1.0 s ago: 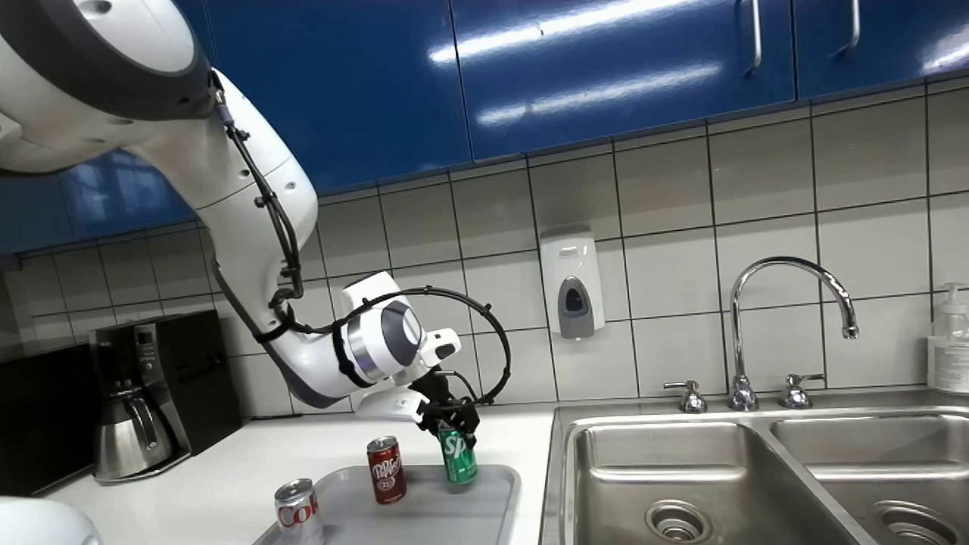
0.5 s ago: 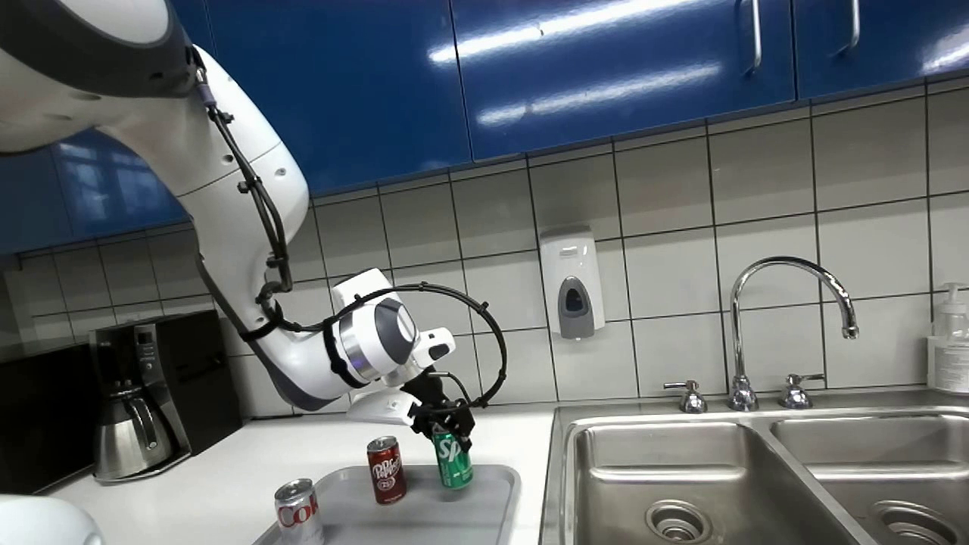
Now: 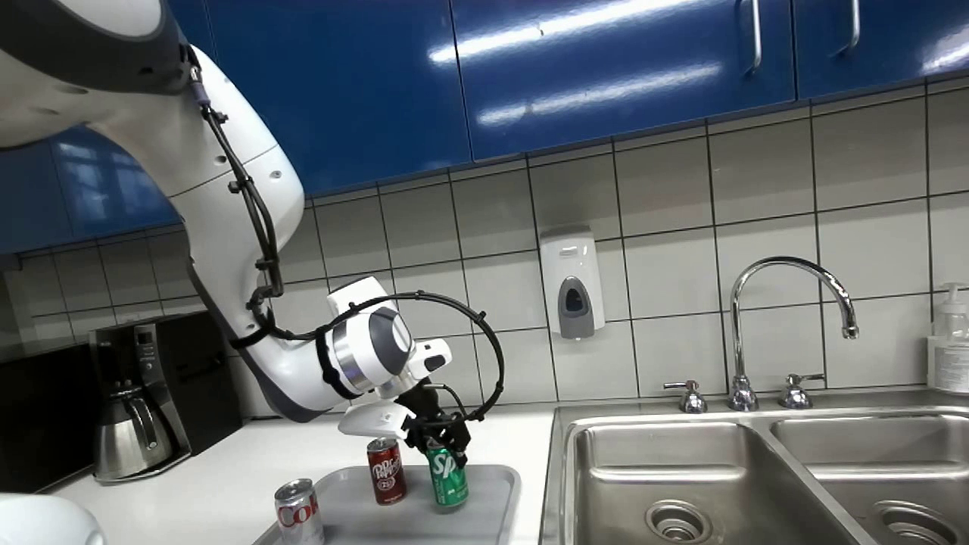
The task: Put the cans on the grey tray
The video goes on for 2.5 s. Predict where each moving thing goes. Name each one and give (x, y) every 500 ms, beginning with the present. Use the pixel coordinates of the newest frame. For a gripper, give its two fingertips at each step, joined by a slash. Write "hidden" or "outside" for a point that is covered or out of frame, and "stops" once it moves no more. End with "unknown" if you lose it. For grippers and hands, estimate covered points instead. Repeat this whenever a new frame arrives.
gripper: (463, 464)/(437, 464) (461, 471)/(434, 471) (467, 465)/(428, 466) (467, 442)/(428, 444) (453, 417)/(413, 421) (430, 403)/(389, 407)

